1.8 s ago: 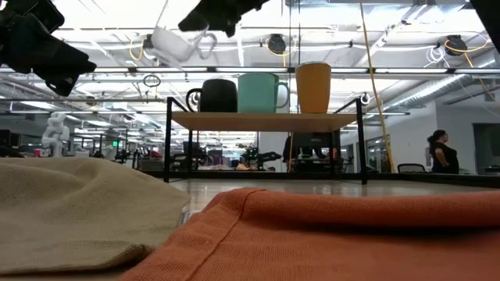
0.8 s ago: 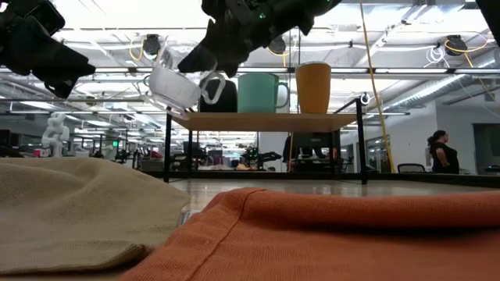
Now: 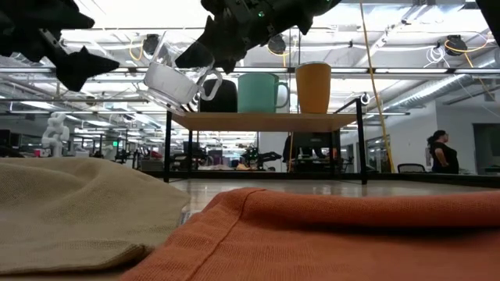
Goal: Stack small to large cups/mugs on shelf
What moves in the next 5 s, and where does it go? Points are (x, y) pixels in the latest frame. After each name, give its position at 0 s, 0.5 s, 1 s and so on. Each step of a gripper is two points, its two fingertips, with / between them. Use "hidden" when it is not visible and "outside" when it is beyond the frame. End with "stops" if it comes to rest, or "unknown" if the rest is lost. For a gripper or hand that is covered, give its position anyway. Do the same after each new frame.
clear glass mug with white base: (178, 73) (178, 71) (179, 71) (182, 77) (193, 89) (196, 92) (197, 93) (198, 93) stops
robot's left gripper: (118, 65)/(91, 26) (148, 73)/(126, 40) (162, 93)/(149, 77) (155, 100)/(140, 83) (148, 51)/(127, 27) (169, 36)/(143, 22) (185, 47)/(154, 38) (189, 51)/(159, 43) (194, 56)/(167, 49) (198, 64)/(172, 59) (199, 62)/(175, 55)
robot's right gripper: (181, 63)/(181, 63) (180, 61)/(180, 61) (180, 62)/(180, 62) (183, 66)/(183, 66) (192, 79)/(192, 79) (196, 85)/(196, 85) stops

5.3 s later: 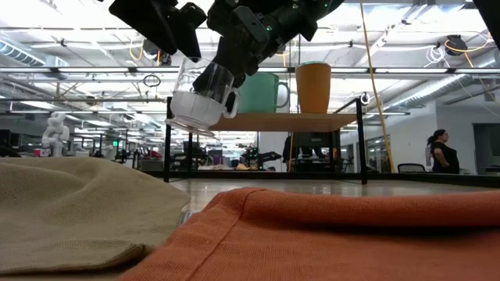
clear glass mug with white base: (200, 96) (196, 91) (203, 95) (206, 98) (209, 101) (213, 103) (221, 109) (232, 113) (240, 106) (235, 93) (236, 93)
robot's left gripper: (198, 60)/(174, 53) (194, 59)/(168, 52) (187, 62)/(158, 52) (187, 62)/(159, 52) (196, 67)/(166, 57) (203, 40)/(177, 31) (207, 71)/(182, 68) (204, 75)/(178, 73) (206, 75)/(181, 73) (209, 73)/(185, 73) (219, 45)/(196, 44)
robot's right gripper: (198, 86)/(198, 86) (195, 82)/(195, 82) (200, 84)/(200, 84) (202, 88)/(202, 88) (203, 89)/(203, 89) (208, 93)/(208, 93) (214, 99)/(214, 99) (218, 105)/(218, 105) (231, 89)/(231, 89) (225, 82)/(225, 82) (225, 85)/(225, 85)

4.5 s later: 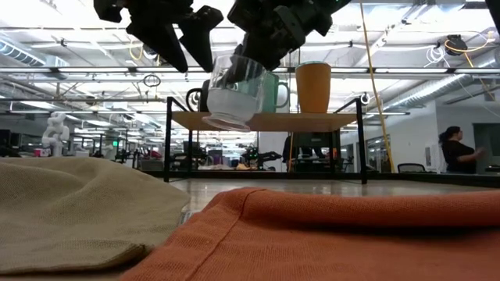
clear glass mug with white base: (235, 92) (236, 93) (238, 95) (241, 93) (246, 90) (247, 89) (245, 92) (239, 98) (234, 103) (236, 107) (238, 109)
robot's left gripper: (210, 71)/(185, 72) (219, 45)/(195, 43) (224, 60)/(197, 62) (224, 59)/(194, 62) (222, 55)/(198, 57) (229, 51)/(210, 53) (248, 32)/(230, 35) (245, 30)/(227, 30) (242, 48)/(228, 51) (231, 67)/(218, 72) (230, 75)/(216, 81)
robot's right gripper: (225, 82)/(225, 82) (225, 85)/(225, 85) (226, 85)/(226, 85) (229, 81)/(229, 81) (232, 78)/(232, 78) (233, 79)/(233, 79) (231, 78)/(231, 78) (228, 89)/(228, 89) (222, 88)/(222, 88) (224, 91)/(224, 91) (228, 95)/(228, 95)

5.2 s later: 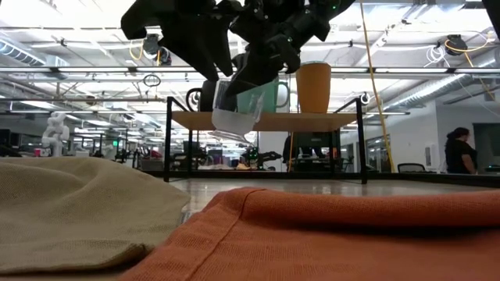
clear glass mug with white base: (238, 109) (241, 111) (244, 112) (231, 101) (229, 100) (230, 103) stops
robot's left gripper: (230, 75)/(216, 80) (233, 78)/(222, 85) (234, 85)/(221, 94) (234, 69)/(226, 80) (236, 73)/(228, 84) (232, 78)/(222, 89) (230, 81)/(218, 91) (228, 83)/(225, 86) (228, 85)/(228, 86) stops
robot's right gripper: (227, 94)/(227, 94) (227, 95)/(227, 95) (231, 94)/(231, 94) (224, 86)/(224, 86) (222, 84)/(222, 84) (223, 86)/(223, 86) (226, 88)/(226, 88) stops

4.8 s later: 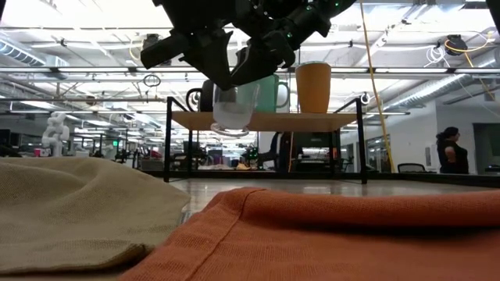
clear glass mug with white base: (234, 106) (232, 101) (229, 96) (223, 88) (212, 62) (199, 31) (200, 42) (200, 64) (198, 81) (199, 84) (199, 86)
robot's left gripper: (229, 86)/(229, 86) (234, 74)/(234, 74) (226, 73)/(226, 73) (216, 76)/(216, 76) (209, 49)/(209, 49) (194, 13)/(194, 13) (198, 21)/(198, 21) (195, 45)/(195, 45) (197, 65)/(197, 65) stops
robot's right gripper: (229, 88)/(226, 89) (230, 73)/(229, 73) (233, 72)/(231, 72) (240, 44)/(239, 46) (270, 7)/(268, 9) outside (322, 19)/(322, 19) (328, 14)/(328, 14) (334, 9)/(334, 9) (339, 4)/(339, 4) outside

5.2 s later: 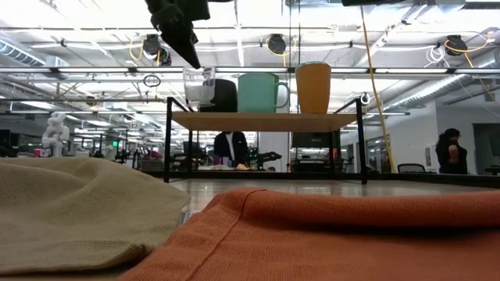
robot's left gripper: (198, 68)/(198, 68) (198, 74)/(198, 74) (200, 82)/(200, 82) (198, 81)/(198, 81) (199, 69)/(199, 69) (196, 67)/(196, 67) (199, 68)/(199, 68) (198, 68)/(198, 67) (197, 73)/(197, 71) (196, 77)/(195, 76) (198, 56)/(196, 51)

